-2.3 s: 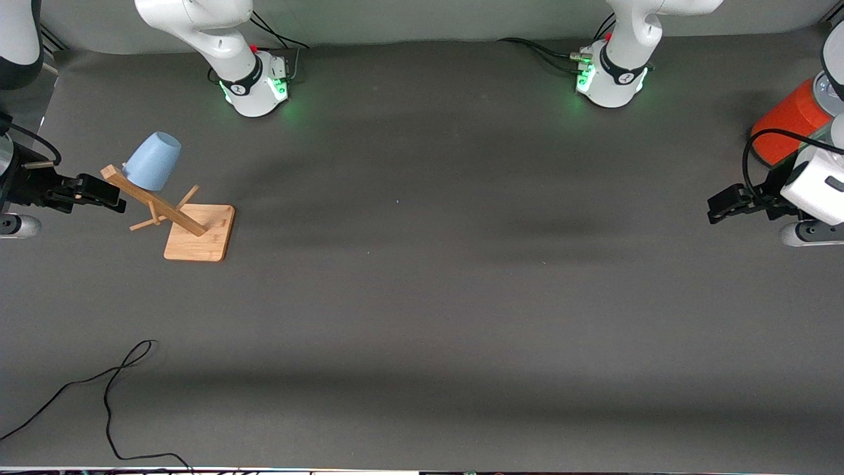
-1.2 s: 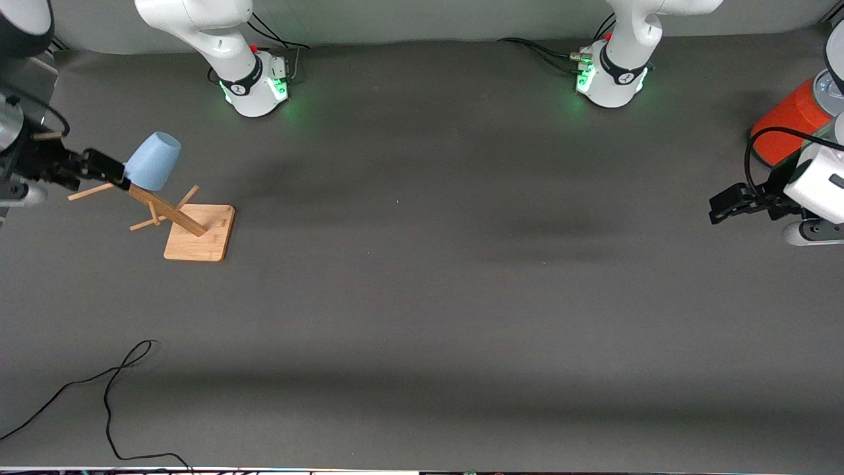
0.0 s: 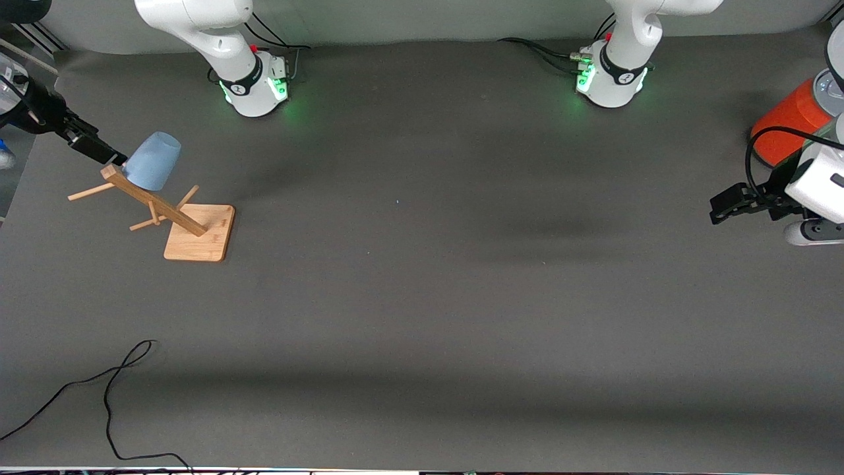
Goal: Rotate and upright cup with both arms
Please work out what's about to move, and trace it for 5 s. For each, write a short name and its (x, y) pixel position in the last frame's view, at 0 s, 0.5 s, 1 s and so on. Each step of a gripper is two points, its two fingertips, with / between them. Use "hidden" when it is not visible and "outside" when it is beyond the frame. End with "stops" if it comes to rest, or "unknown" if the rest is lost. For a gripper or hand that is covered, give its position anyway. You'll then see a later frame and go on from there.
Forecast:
light blue cup: (153, 161) (153, 161) (153, 161) (154, 161) (155, 157) (166, 134) (251, 116) (336, 129) (422, 175) (463, 206) (470, 221)
robot's right gripper: (96, 135)/(123, 161) (119, 135)/(144, 162) (137, 148)/(160, 174) (147, 155)/(169, 179) (150, 156)/(168, 177) (155, 123)/(174, 149) (226, 97)/(241, 126) (336, 120)/(346, 152) (422, 165)/(426, 197) (462, 198)/(463, 225) (463, 212)/(462, 237)

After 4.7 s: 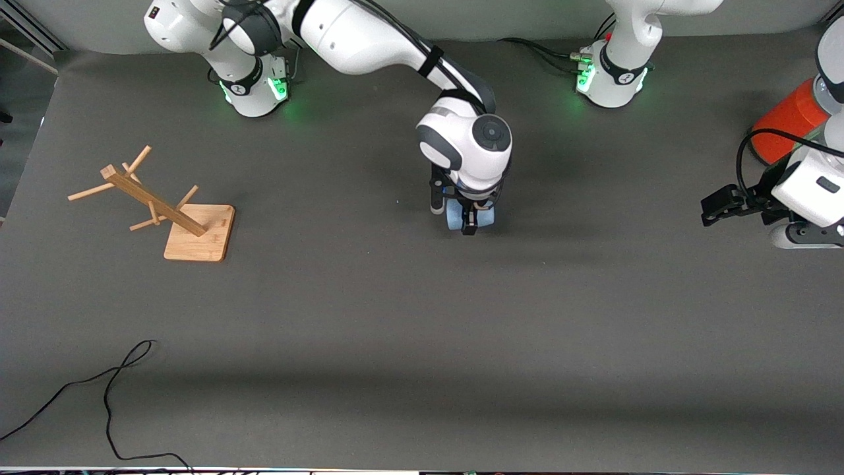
light blue cup: (471, 214) (470, 222) (472, 225) (472, 228) (472, 233) stops
robot's left gripper: (707, 221)/(762, 220) (708, 223)/(763, 221) (711, 224)/(766, 221) (715, 224)/(770, 222) (725, 227)/(781, 224) (740, 236)/(793, 231) (729, 232)/(782, 228) (722, 219)/(776, 216) (624, 203)/(678, 204) (484, 228)/(531, 223) (440, 247)/(476, 246)
robot's right gripper: (464, 204)/(464, 231) (464, 212)/(463, 238) (463, 211)/(462, 241) (469, 207)/(468, 238) (438, 169)/(442, 206) (300, 179)/(320, 221) (162, 194)/(198, 228) (74, 210)/(117, 228) (54, 229)/(102, 235) stops

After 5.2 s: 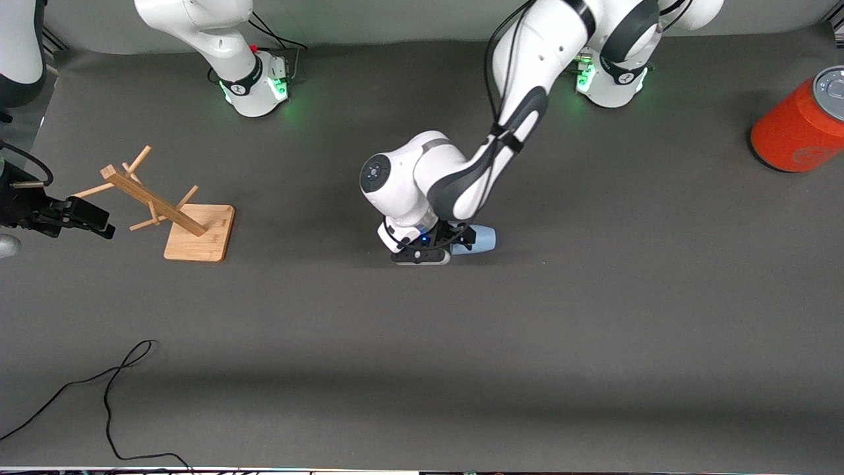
light blue cup: (472, 239) (474, 239) (476, 239) (477, 239) hidden (505, 230) (468, 250) (463, 251) stops
robot's left gripper: (435, 247)/(469, 246) (446, 249)/(473, 256) (464, 247)/(481, 253) (481, 242)/(482, 243) (518, 213)/(521, 212) (522, 233)/(524, 232) (481, 249)/(483, 248) (482, 261)/(484, 260) (471, 263)/(490, 253) (488, 256)/(526, 237) (631, 259)/(677, 244)
robot's right gripper: (60, 233)/(110, 234) (62, 232)/(111, 234) (64, 229)/(114, 228) (65, 222)/(115, 221) stops

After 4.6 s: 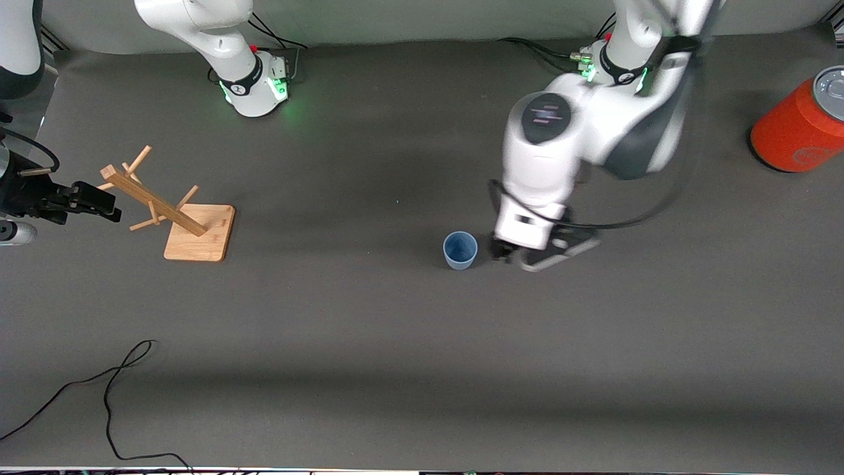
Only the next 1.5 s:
robot's left gripper: (508, 259)/(549, 241) (655, 254)/(702, 239) (727, 203)/(778, 196) (714, 193)/(768, 189)

